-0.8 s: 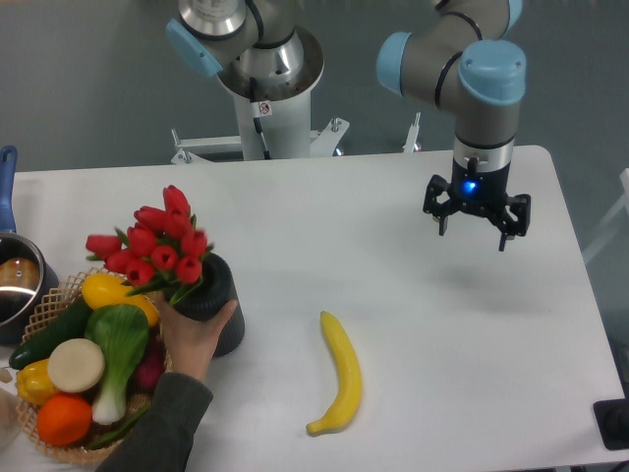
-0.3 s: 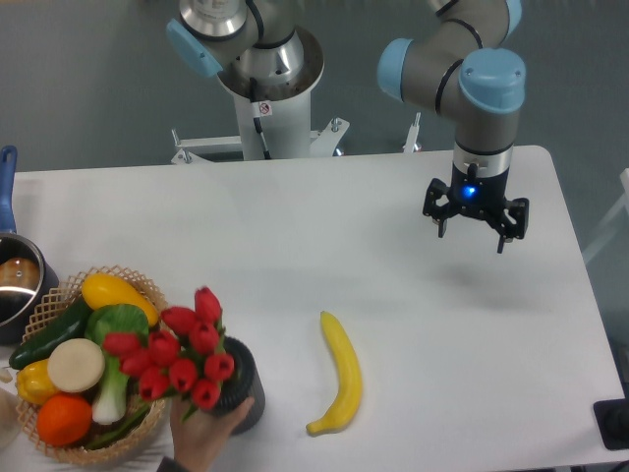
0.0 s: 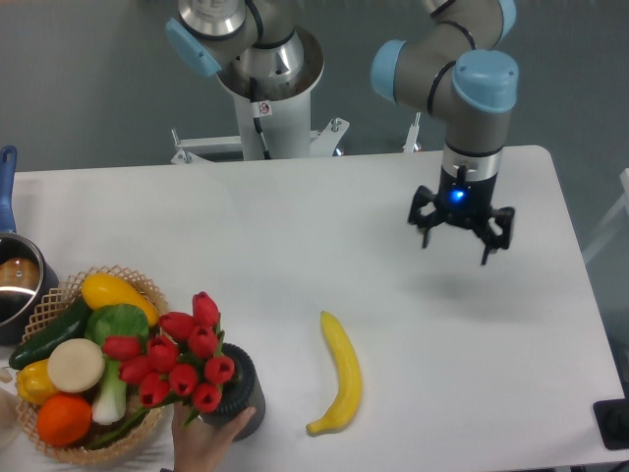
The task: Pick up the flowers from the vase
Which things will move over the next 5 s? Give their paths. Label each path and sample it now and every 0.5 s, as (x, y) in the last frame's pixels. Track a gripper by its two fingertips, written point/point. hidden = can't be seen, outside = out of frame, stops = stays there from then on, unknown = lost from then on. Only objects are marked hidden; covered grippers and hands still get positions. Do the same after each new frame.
red tulip bouquet: (178, 359) (179, 358) (179, 358) (179, 358) (178, 359) (177, 360) (181, 359) (185, 342) (191, 323) (184, 310) (203, 286)
gripper: (484, 255)/(431, 241) (400, 305)/(346, 280) (319, 320)/(268, 281) (272, 349)/(228, 302) (250, 386)/(209, 334) (213, 389)/(190, 356) (213, 371)/(213, 371) (209, 354)/(209, 354) (215, 343)/(215, 343) (204, 336)/(204, 336) (180, 308)/(180, 308)

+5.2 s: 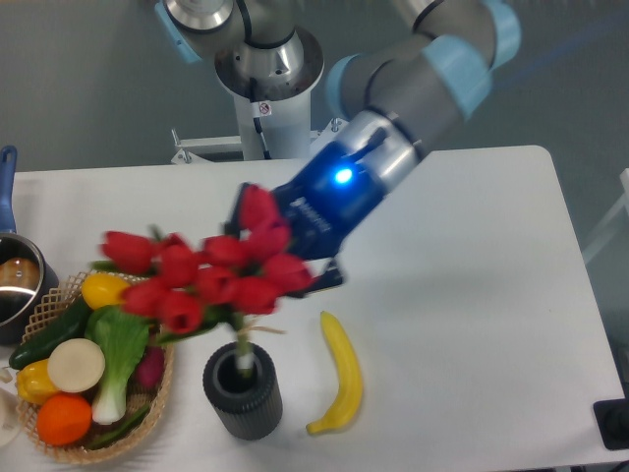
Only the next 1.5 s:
red tulip bouquet: (211, 275) (395, 266) (513, 288) (531, 287)
gripper: (233, 299)/(233, 299) (457, 285)/(457, 285) (539, 292)/(539, 292) (536, 268)/(536, 268)

